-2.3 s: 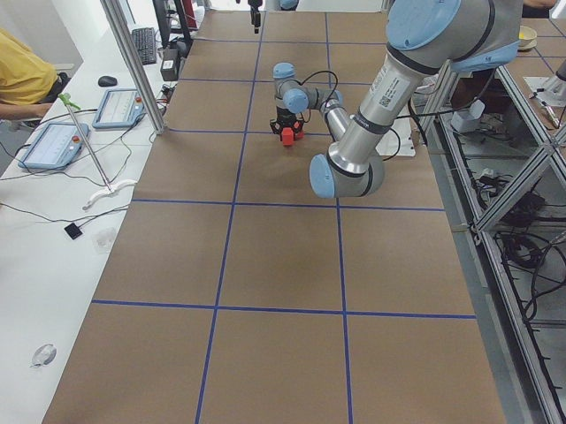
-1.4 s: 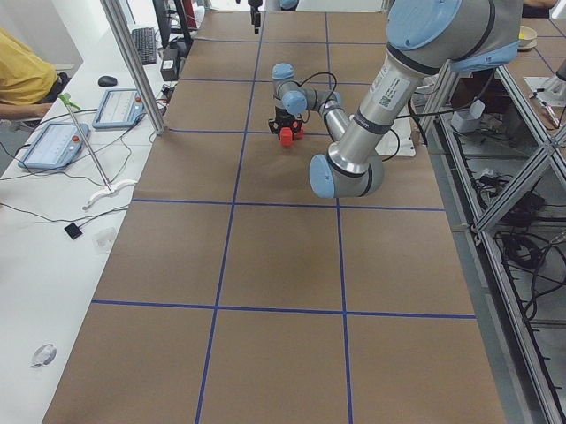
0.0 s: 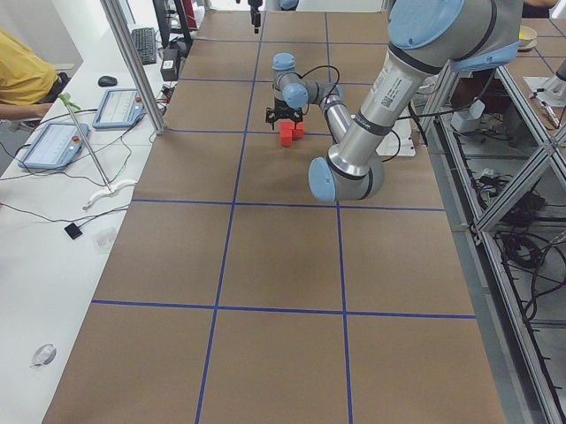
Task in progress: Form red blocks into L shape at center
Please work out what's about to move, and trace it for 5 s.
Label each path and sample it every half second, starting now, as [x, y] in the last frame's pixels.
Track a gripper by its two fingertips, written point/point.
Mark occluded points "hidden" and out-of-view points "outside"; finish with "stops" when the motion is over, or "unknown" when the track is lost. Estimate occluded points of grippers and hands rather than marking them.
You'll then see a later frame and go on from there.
robot's left gripper: [274, 127]/[294, 127] [250, 134]/[272, 134] [218, 162]/[242, 159] [223, 213]/[242, 195] [235, 274]/[248, 247] [268, 315]/[274, 282] [275, 313]/[280, 280] [274, 312]/[280, 279] stops
robot's right gripper: [257, 34]/[254, 26] [258, 34]/[255, 26] [261, 24]/[258, 16] [271, 13]/[268, 5] [281, 9]/[278, 2] stops

